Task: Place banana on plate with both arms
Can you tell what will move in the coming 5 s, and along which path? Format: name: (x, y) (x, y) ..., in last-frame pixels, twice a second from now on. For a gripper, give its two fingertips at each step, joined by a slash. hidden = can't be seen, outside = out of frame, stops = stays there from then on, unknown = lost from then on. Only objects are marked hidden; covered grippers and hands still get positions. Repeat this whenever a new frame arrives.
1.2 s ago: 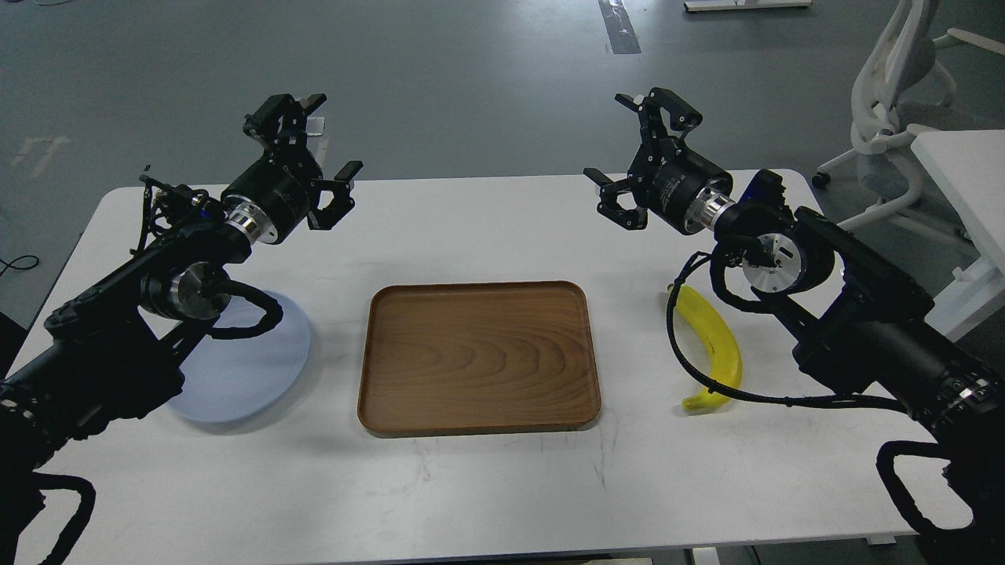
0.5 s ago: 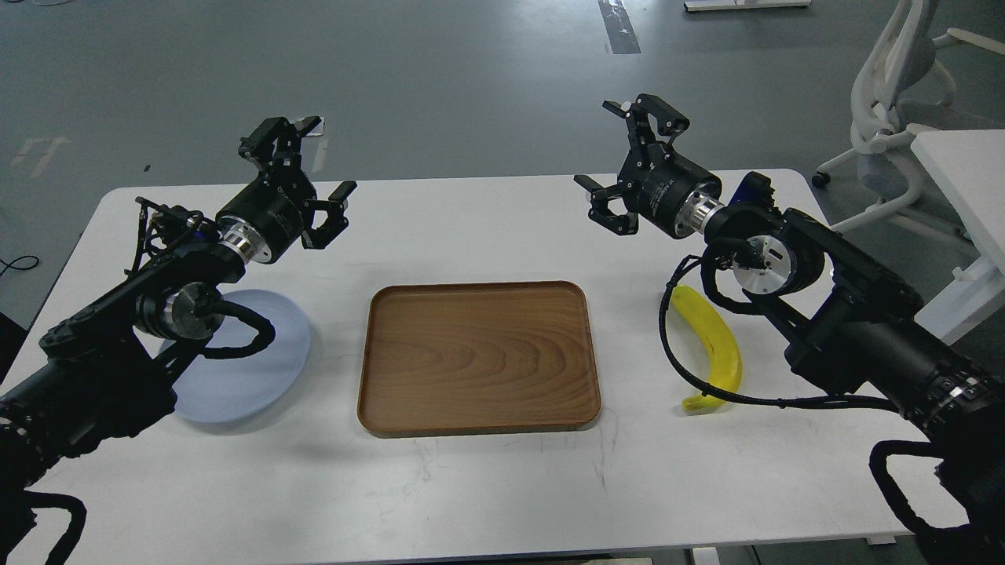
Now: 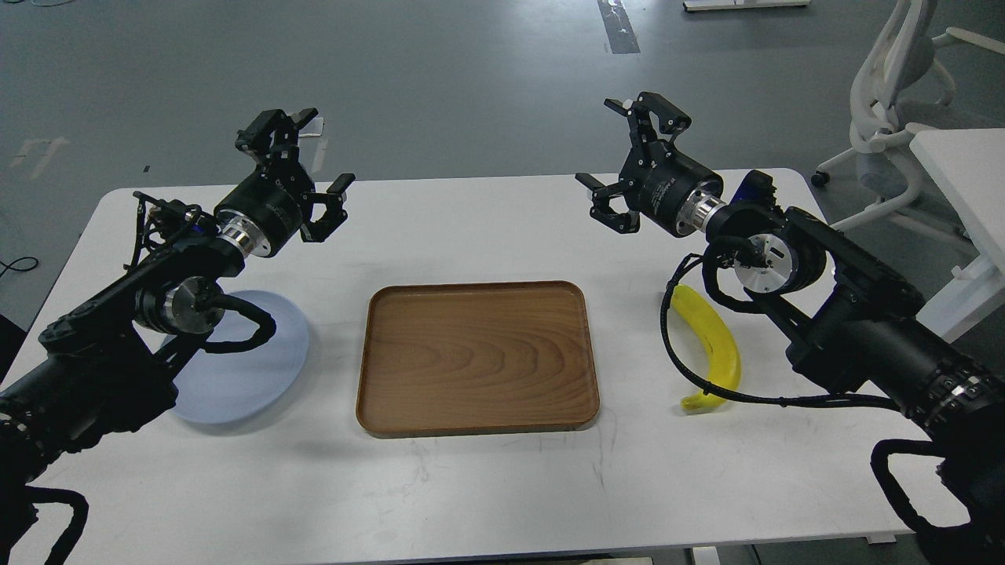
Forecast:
light blue plate: (234, 356) (234, 356) (234, 356) (234, 356) (234, 356) (234, 356) (234, 356) (239, 351) (297, 330) (404, 314) (480, 353)
robot's left gripper: (306, 106)/(345, 165) (305, 108)/(344, 166) (311, 109)/(346, 168) (349, 150)/(314, 173) (205, 270)/(152, 272) (181, 327)/(131, 332) (183, 348)/(162, 351) (167, 348)/(167, 348) (204, 297)/(204, 297) (375, 268)/(375, 268) (429, 315)/(429, 315)
robot's right gripper: (610, 104)/(581, 171) (613, 100)/(584, 167) (614, 96)/(585, 164) (625, 102)/(595, 168) (631, 100)/(600, 166) (634, 100)/(603, 166) (635, 101)/(605, 167) (636, 103)/(606, 169) (642, 88)/(610, 154) (671, 31)/(632, 101) (681, 31)/(642, 101)

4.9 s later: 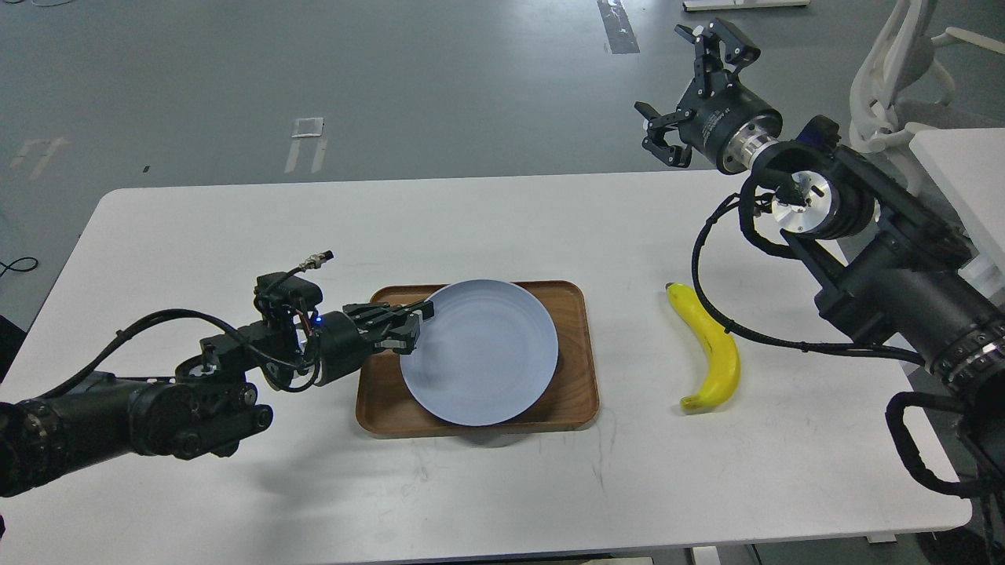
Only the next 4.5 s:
yellow banana: (714, 347) (714, 347) (714, 347) (714, 347) (713, 347) (694, 336) (598, 283) (541, 322) (499, 356) (499, 356)
robot's left gripper: (431, 310)/(431, 310) (442, 314)/(442, 314) (448, 235)/(408, 239) (305, 12)/(330, 81) (304, 52)/(343, 119) (293, 68)/(330, 133) (298, 77)/(334, 141) (285, 80)/(321, 144) (294, 86)/(330, 149) (298, 83)/(335, 146)
robot's right gripper: (681, 31)/(641, 100) (681, 34)/(642, 103) (675, 42)/(638, 111) (663, 179)/(701, 210) (691, 311)/(737, 303) (691, 349)/(700, 347) (568, 287)/(574, 283) (501, 327)/(515, 315) (482, 336)/(527, 307) (564, 68)/(583, 127)

